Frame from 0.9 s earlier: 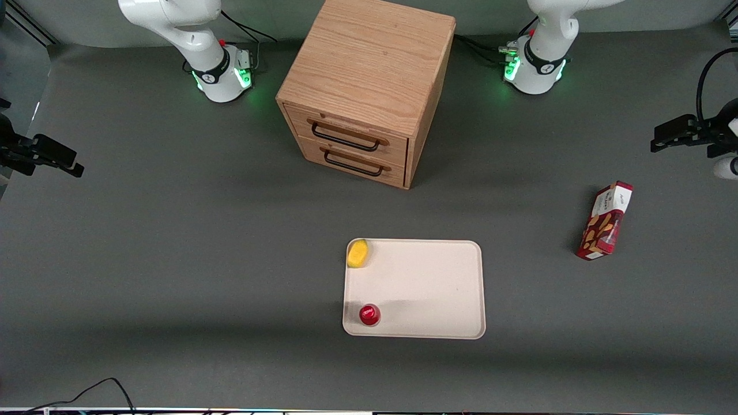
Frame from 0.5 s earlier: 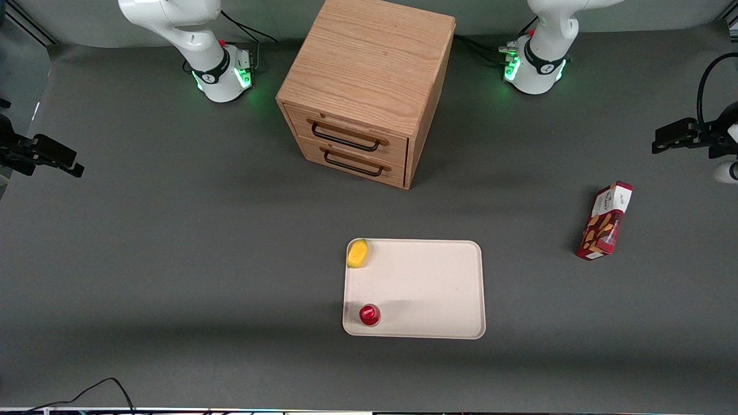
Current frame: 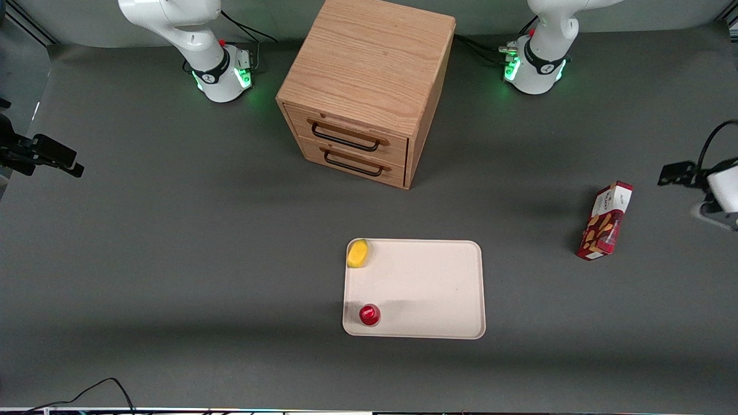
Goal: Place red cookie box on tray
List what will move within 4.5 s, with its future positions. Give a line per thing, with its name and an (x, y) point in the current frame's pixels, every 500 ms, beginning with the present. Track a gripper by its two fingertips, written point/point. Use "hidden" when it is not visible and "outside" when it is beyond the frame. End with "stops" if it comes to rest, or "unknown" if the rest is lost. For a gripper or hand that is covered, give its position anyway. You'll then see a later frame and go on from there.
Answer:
red cookie box: (604, 221) (604, 221) (605, 221) (618, 218) (604, 208) (528, 251) (472, 284) stops
right gripper: (658, 182)/(663, 169) (610, 209)/(614, 200) (603, 215)/(607, 203) (620, 216)/(625, 203) (608, 205)/(610, 190) (523, 246)/(524, 235) (463, 276)/(463, 268) (500, 258)/(500, 249) (596, 197)/(596, 184) (646, 153)/(647, 136)

